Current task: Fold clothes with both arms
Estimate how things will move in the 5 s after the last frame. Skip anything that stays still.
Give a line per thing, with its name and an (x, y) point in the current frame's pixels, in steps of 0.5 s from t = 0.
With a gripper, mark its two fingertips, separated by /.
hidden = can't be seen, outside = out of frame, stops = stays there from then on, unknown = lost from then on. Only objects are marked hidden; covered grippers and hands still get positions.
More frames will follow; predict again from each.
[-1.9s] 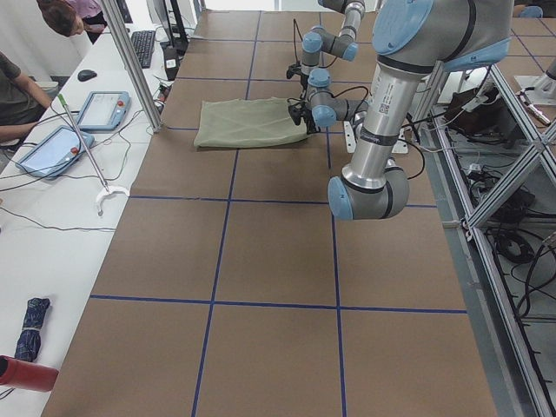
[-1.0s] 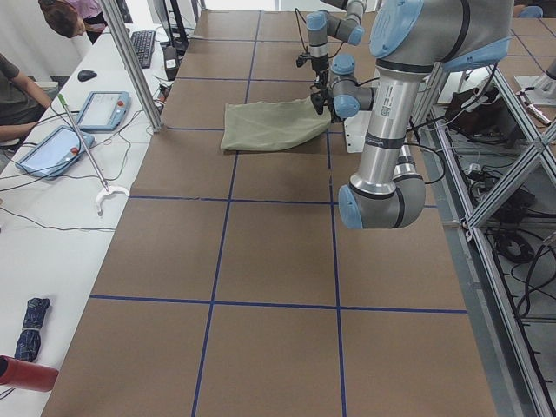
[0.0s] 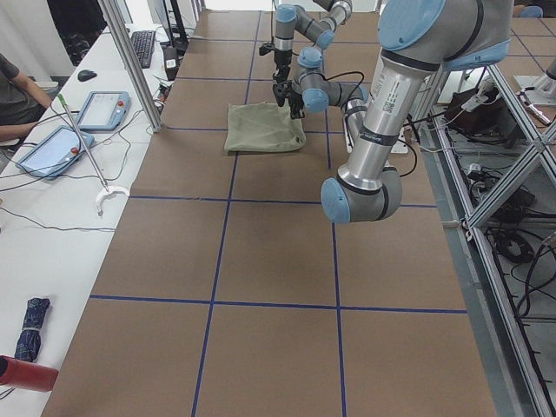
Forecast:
robot's left gripper: (292, 119)/(291, 118) (264, 123)/(263, 123) (249, 125)/(249, 124) (229, 137)/(227, 132) (219, 148)/(216, 131) (212, 157)/(212, 139) (195, 188)/(201, 168) (190, 247)/(206, 227) (208, 278)/(226, 255) (218, 280)/(233, 256) (224, 281)/(238, 256)
robot's right gripper: (280, 93)/(280, 93) (258, 98)/(259, 98) (249, 101)/(249, 101) (237, 106)/(241, 104) (225, 102)/(235, 96) (223, 89)/(230, 82) (229, 56)/(231, 47) (248, 26)/(246, 18) (258, 15)/(257, 7) (262, 8)/(262, 1) (266, 7)/(267, 1)

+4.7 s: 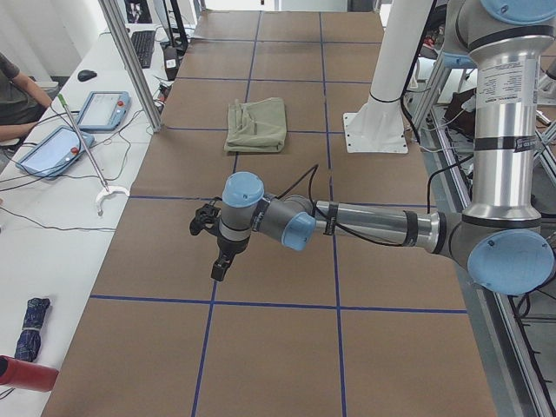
robot's left gripper: (220, 278)/(235, 253) (226, 285)/(241, 260) (230, 292)/(246, 265) (233, 296)/(248, 270) (233, 297)/(248, 270) (233, 296)/(248, 269) (236, 293)/(247, 264) (239, 290)/(249, 261) stops
robot's right gripper: (263, 7)/(263, 0) (267, 6)/(268, 1) (270, 6)/(270, 0) (270, 5)/outside (271, 4)/outside (274, 9)/(275, 2) stops

